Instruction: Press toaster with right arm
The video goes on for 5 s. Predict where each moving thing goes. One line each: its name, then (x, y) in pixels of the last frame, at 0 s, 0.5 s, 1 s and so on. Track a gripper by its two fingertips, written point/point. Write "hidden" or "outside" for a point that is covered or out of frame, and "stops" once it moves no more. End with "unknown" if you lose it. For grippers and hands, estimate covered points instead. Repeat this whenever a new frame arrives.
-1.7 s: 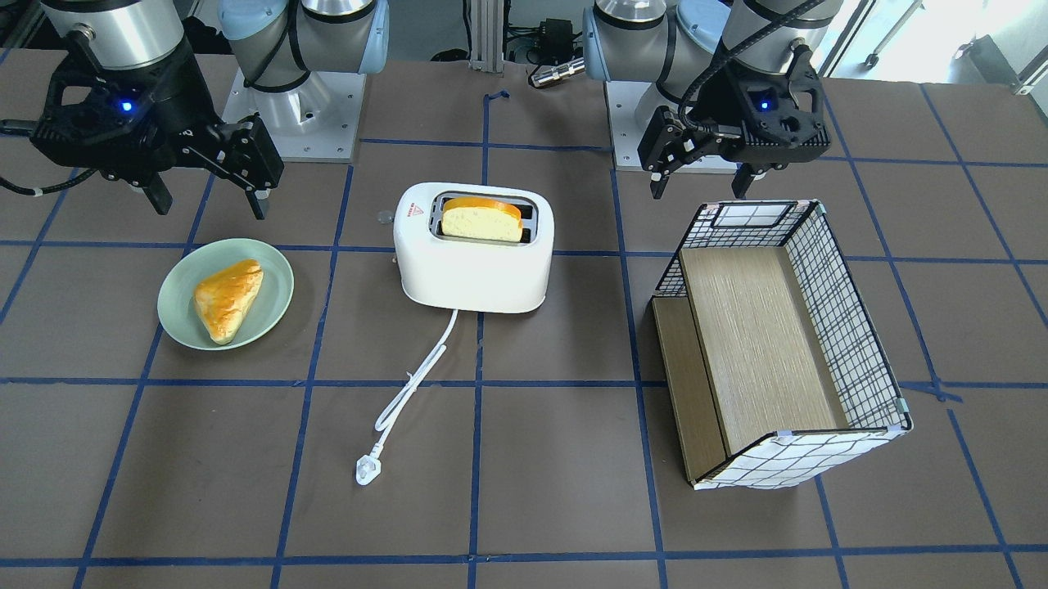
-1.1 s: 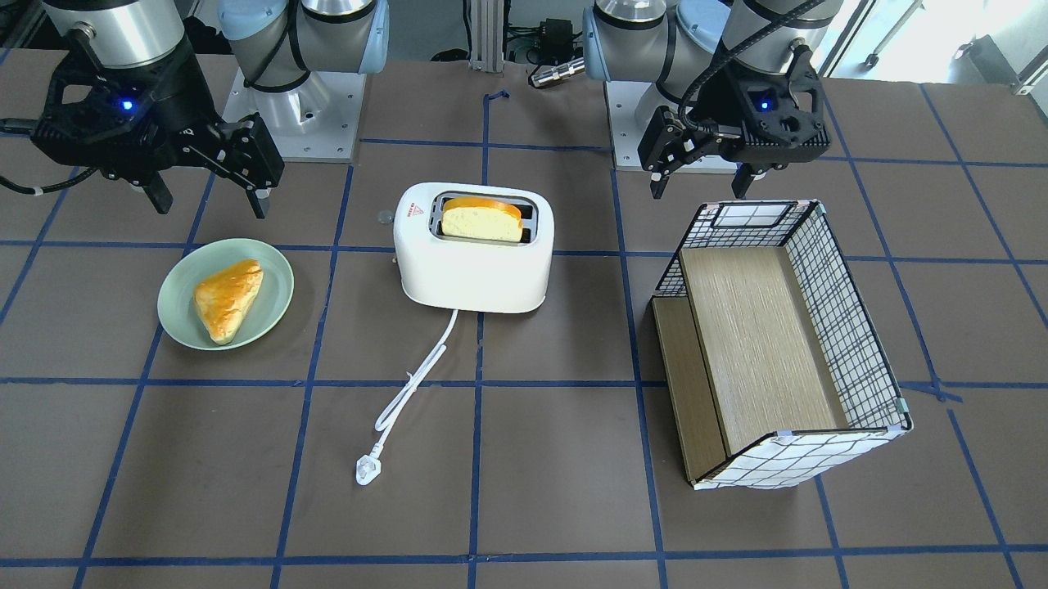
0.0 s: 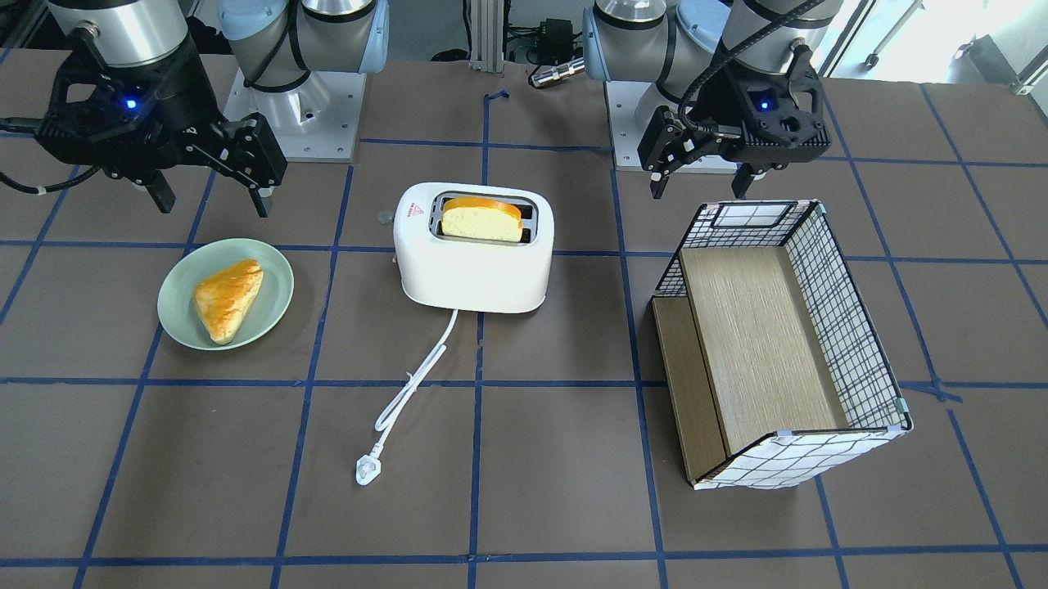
robot's right gripper: (265, 214)/(176, 209) (266, 210)/(177, 206) (270, 157)/(195, 151) (260, 99)/(253, 99) (289, 92)/(288, 92) (316, 145)/(316, 145) (332, 204)/(332, 204) (368, 210)/(368, 210) (376, 214)/(376, 214) (378, 226)/(378, 226) (381, 228)/(381, 228)

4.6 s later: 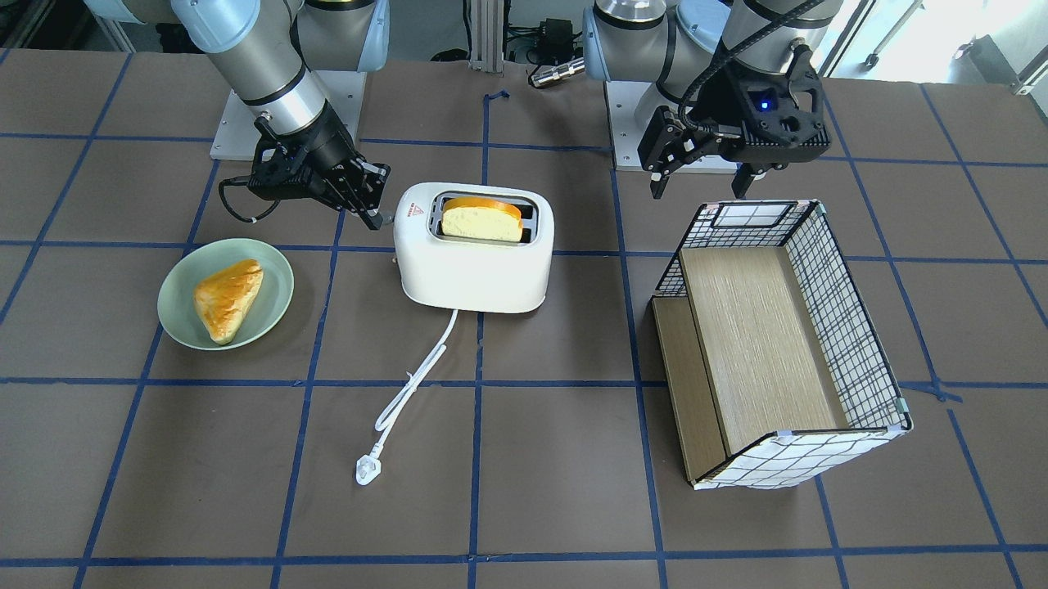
robot's right gripper: (378, 227)/(378, 227) (383, 228)/(383, 228) (395, 223)/(394, 223) (391, 223)/(391, 223) (392, 220)/(392, 220) (393, 225)/(393, 225) (387, 232)/(386, 232) (379, 238)/(378, 238) (358, 242)/(358, 242) (307, 237)/(277, 234) (292, 197)/(208, 195)

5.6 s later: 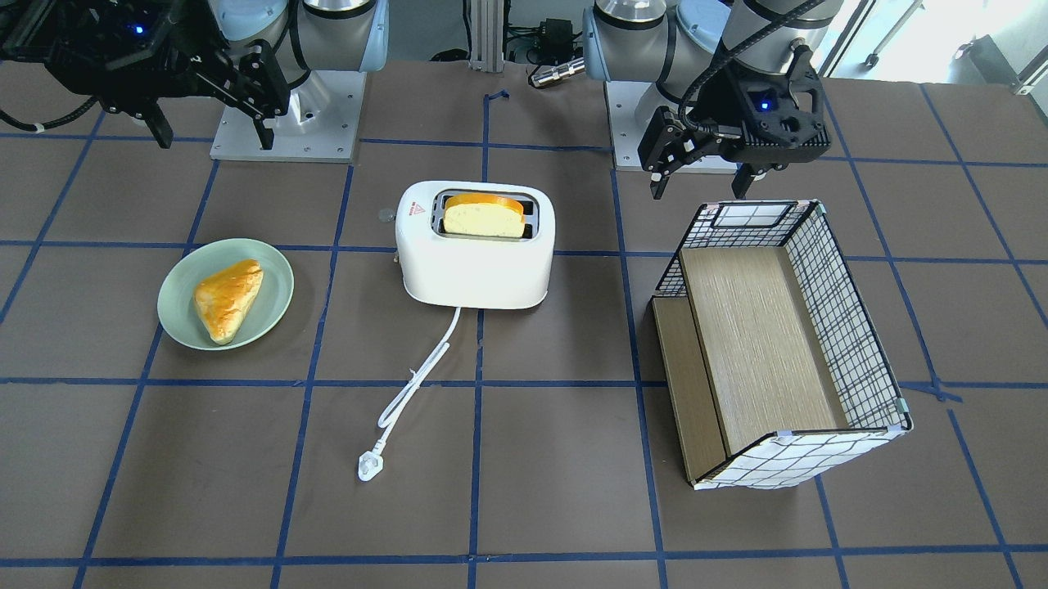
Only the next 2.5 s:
robot's right gripper: (269, 147)/(176, 146) (245, 143)/(148, 146) (213, 187)/(119, 186) (231, 191)/(137, 188) (244, 192)/(149, 190) (251, 191)/(156, 189)

